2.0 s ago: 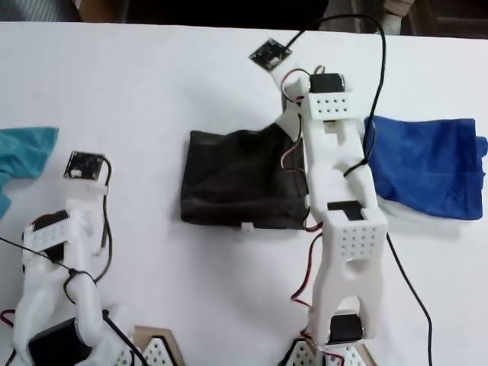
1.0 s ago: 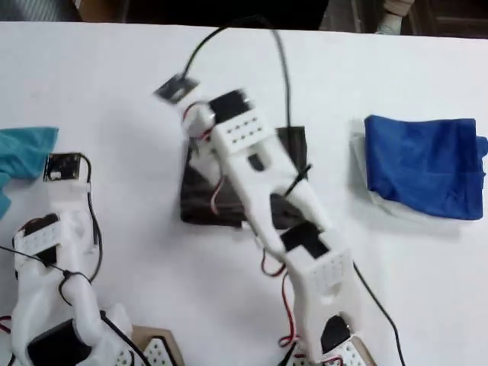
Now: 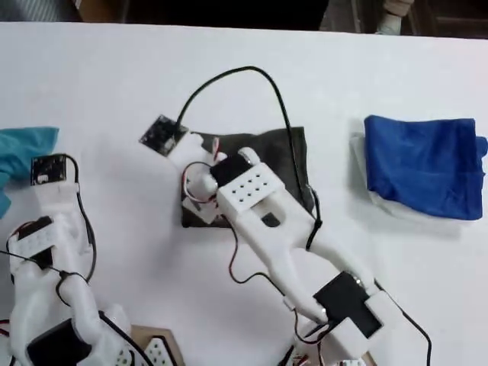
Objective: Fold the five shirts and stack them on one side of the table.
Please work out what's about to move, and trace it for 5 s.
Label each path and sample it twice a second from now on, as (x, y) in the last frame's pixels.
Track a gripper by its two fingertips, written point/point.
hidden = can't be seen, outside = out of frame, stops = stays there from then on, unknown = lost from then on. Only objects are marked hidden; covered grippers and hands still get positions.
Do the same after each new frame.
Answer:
dark olive shirt: (246, 179) (246, 181) (246, 181) (246, 181) (246, 181) (246, 181) (246, 181) (260, 172) (298, 148) (358, 123) (399, 121)
right gripper: (211, 205)/(218, 199) (195, 227)/(201, 221) (227, 190)/(237, 185) (288, 172)/(310, 168) (280, 177)/(311, 172) (278, 178)/(308, 172) (284, 176)/(303, 170) (298, 159)/(306, 156) (328, 130)/(335, 125) (380, 114)/(388, 110) (430, 111)/(438, 107)

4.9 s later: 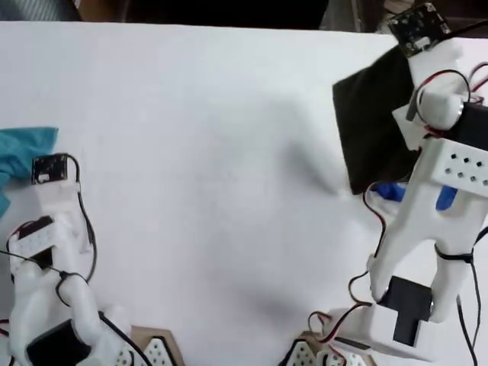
dark olive shirt: (395, 122) (414, 119) (424, 123) (424, 140) (427, 151) (428, 153) stops
right gripper: (426, 111)/(434, 107) (445, 111)/(452, 107) (454, 120)/(461, 116) (457, 140)/(464, 136) (456, 154)/(465, 151) (429, 163)/(442, 160) (401, 172)/(419, 169) (399, 176)/(419, 174) (426, 182)/(444, 180) (421, 183)/(436, 182) (371, 188)/(383, 186)

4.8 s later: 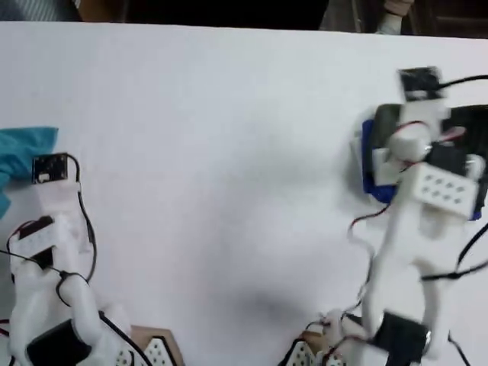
teal shirt: (21, 159) (21, 159) (21, 159) (21, 166) (127, 163) (170, 161) (191, 159) (199, 158) (200, 156) (204, 154) (206, 154)
left gripper: (69, 223)/(78, 222) outside outside (2, 153)/(11, 151) (125, 128)/(133, 130) (99, 150)/(111, 143) (28, 186)/(47, 166) (0, 206)/(16, 182) (0, 210)/(12, 185) (0, 194)/(30, 174) (7, 177)/(60, 161)
right gripper: (400, 169)/(414, 169) (327, 217)/(337, 212) (298, 236)/(305, 230) (300, 236)/(307, 230) (310, 233)/(318, 229) (282, 240)/(290, 233) (244, 249)/(252, 237) (190, 248)/(198, 225) (181, 221)/(189, 204) (240, 182)/(248, 175) (276, 165)/(284, 159)

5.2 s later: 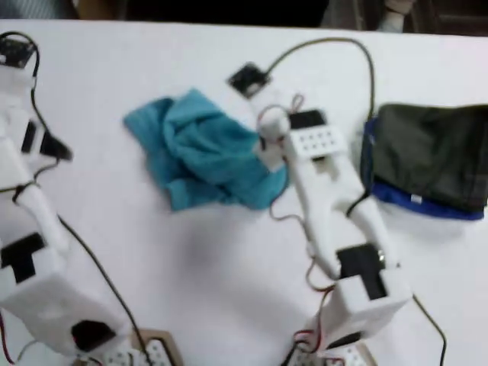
teal shirt: (206, 154) (205, 155) (205, 154) (212, 150) (231, 147) (247, 152) (249, 155) (250, 158) (250, 159) (250, 159) (254, 156)
left gripper: (11, 172)/(72, 157) (11, 172)/(72, 157) (12, 173)/(73, 160) (25, 181)/(83, 171) (55, 188)/(111, 186) (68, 183)/(124, 185) (50, 184)/(107, 181) (32, 185)/(91, 178) (0, 229)/(21, 201) outside (0, 244)/(5, 216)
right gripper: (278, 164)/(287, 158) (259, 179)/(277, 164) (252, 170)/(267, 157) (286, 141)/(294, 136) (344, 124)/(352, 120) (349, 134)/(358, 128) (304, 157)/(316, 148) (258, 181)/(273, 168) (192, 207)/(207, 190) (172, 221)/(188, 202) (206, 185)/(213, 178)

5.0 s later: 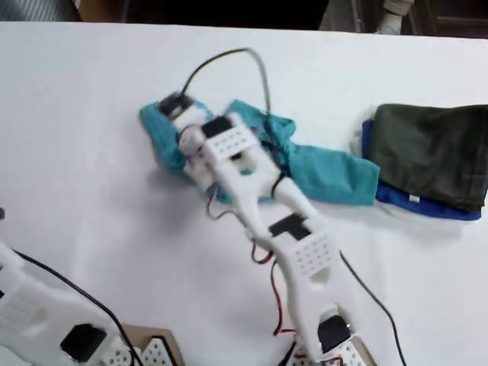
teal shirt: (254, 156) (259, 156) (265, 163) (269, 167) stops
left gripper: (0, 244)/(5, 216) (25, 215)/(59, 199) (86, 191)/(131, 202) (119, 162)/(160, 181) (135, 148)/(166, 160) (147, 141)/(171, 150) (153, 136)/(175, 140) (156, 133)/(179, 134) (164, 136)/(181, 138) (172, 141)/(181, 143) (169, 136)/(175, 137)
right gripper: (206, 185)/(213, 178) (255, 167)/(263, 161) (305, 200)/(312, 194) (326, 216)/(333, 210) (326, 220)/(333, 214) (325, 225)/(332, 219) (325, 226)/(332, 220) (325, 226)/(332, 220) (325, 225)/(332, 219) (325, 224)/(331, 218) (324, 221)/(331, 215)

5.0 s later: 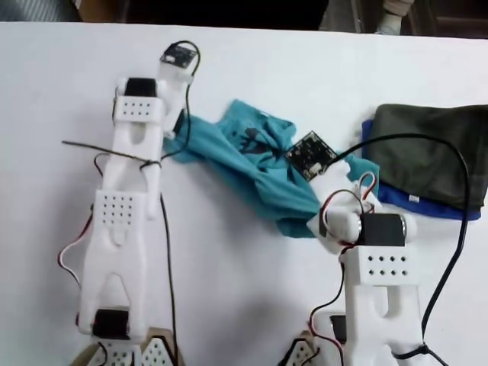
teal shirt: (269, 166) (252, 148) (250, 185) (254, 197) (255, 202) (253, 201) (251, 201) (247, 190) (239, 165) (240, 149) (244, 167)
left gripper: (169, 136)/(175, 137) (144, 95)/(151, 97) (130, 176)/(137, 178) (149, 210)/(156, 213) (149, 213)/(156, 216) (139, 199)/(145, 203) (130, 199)/(136, 203) (116, 181)/(122, 184) (103, 141)/(109, 144) (95, 121)/(102, 123) (114, 155)/(121, 157)
right gripper: (324, 221)/(331, 215) (321, 169)/(328, 163) (323, 191)/(330, 185) (315, 207)/(323, 201) (312, 213)/(319, 207) (312, 213)/(319, 207) (312, 213)/(319, 207) (316, 196)/(325, 187) (328, 152)/(338, 135) (343, 124)/(353, 102) (336, 131)/(344, 110)

